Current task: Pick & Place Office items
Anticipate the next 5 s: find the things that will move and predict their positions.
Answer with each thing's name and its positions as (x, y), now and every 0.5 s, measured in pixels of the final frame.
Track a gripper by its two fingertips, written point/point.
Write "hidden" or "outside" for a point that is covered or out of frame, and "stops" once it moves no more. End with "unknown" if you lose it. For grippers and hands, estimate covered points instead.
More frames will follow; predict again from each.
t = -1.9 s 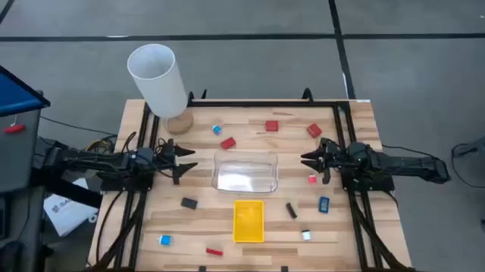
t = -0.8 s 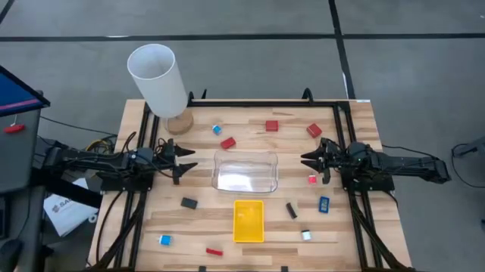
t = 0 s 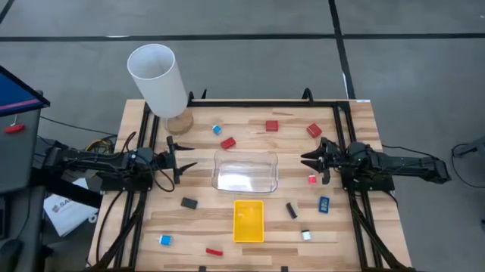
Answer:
robot's left gripper: (195, 149)/(197, 162) (190, 138)/(194, 152) (179, 132)/(178, 144) (193, 164)/(186, 176) (195, 172)/(185, 186) (194, 130)/(196, 145) (181, 129)/(185, 145) (172, 131)/(178, 149) stops
robot's right gripper: (300, 160)/(301, 156) (304, 153)/(304, 148) (306, 155)/(305, 150) (312, 175)/(309, 170) (323, 188)/(320, 181) (311, 146)/(313, 140) (312, 172)/(316, 169) (321, 166)/(330, 164) (313, 171)/(324, 170) (309, 178)/(319, 176) (308, 179)/(319, 177)

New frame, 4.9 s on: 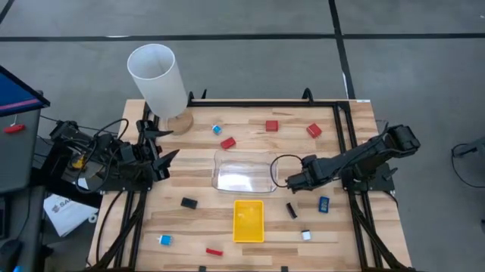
robot's left gripper: (172, 131)/(178, 148) (172, 131)/(178, 148) (172, 131)/(178, 148) (172, 131)/(178, 148) (171, 120)/(180, 134) (166, 112)/(177, 124) (163, 109)/(174, 121) stops
robot's right gripper: (308, 179)/(319, 177) (308, 180)/(318, 178) (310, 179)/(318, 178) (310, 171)/(315, 169) (282, 151)/(287, 149) (254, 160)/(258, 156) (247, 169)/(251, 164) (245, 173)/(249, 168) (244, 174)/(248, 170) stops

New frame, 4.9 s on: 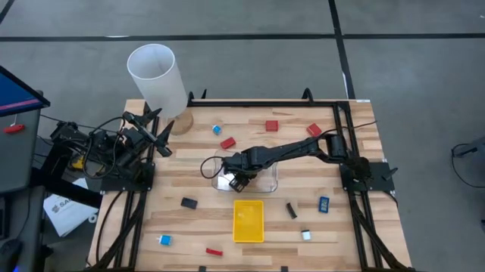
robot's right gripper: (243, 177)/(248, 172) (242, 172)/(249, 164) (244, 174)/(252, 166) (268, 204)/(277, 197) (292, 232)/(303, 229) (299, 237)/(311, 234) (303, 239)/(314, 236) (302, 237)/(313, 234) (301, 231)/(310, 228) (298, 226)/(304, 224) (275, 205)/(281, 202)

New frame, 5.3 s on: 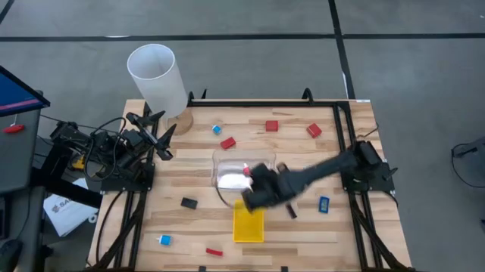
robot's right gripper: (255, 178)/(261, 174) (248, 158)/(254, 154) (253, 166)/(259, 163) (252, 167)/(258, 164) (251, 169)/(257, 166) (250, 169)/(257, 165) (250, 164)/(257, 160) (275, 148)/(284, 145) (290, 145)/(299, 142) (312, 147)/(321, 146) (313, 135)/(322, 132)

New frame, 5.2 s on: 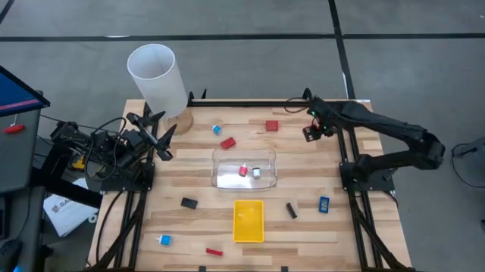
robot's right gripper: (315, 134)/(325, 130) (309, 128)/(323, 123) (310, 127)/(323, 122) (309, 132)/(322, 127) (309, 130)/(321, 126) (310, 130)/(322, 126) (312, 129)/(320, 127) (308, 131)/(316, 128) (306, 128)/(312, 126) (304, 131)/(311, 128) (306, 133)/(318, 130)

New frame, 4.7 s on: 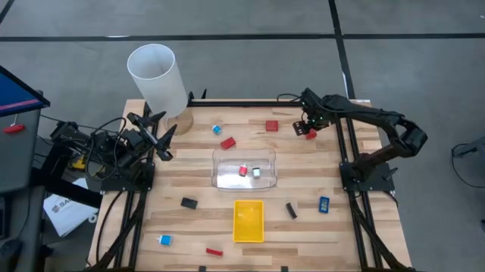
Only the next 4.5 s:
small red box: (310, 133) (310, 133) (310, 133) (310, 133) (309, 133) (307, 133) (302, 131) (283, 137) (255, 150) (244, 159)
robot's right gripper: (304, 130)/(315, 127) (306, 132)/(318, 130) (304, 130)/(315, 127) (303, 134)/(314, 131) (303, 133)/(313, 130) (304, 132)/(312, 129) (294, 130)/(302, 128) (277, 140)/(285, 137) (249, 155)/(255, 149) (239, 164)/(245, 156)

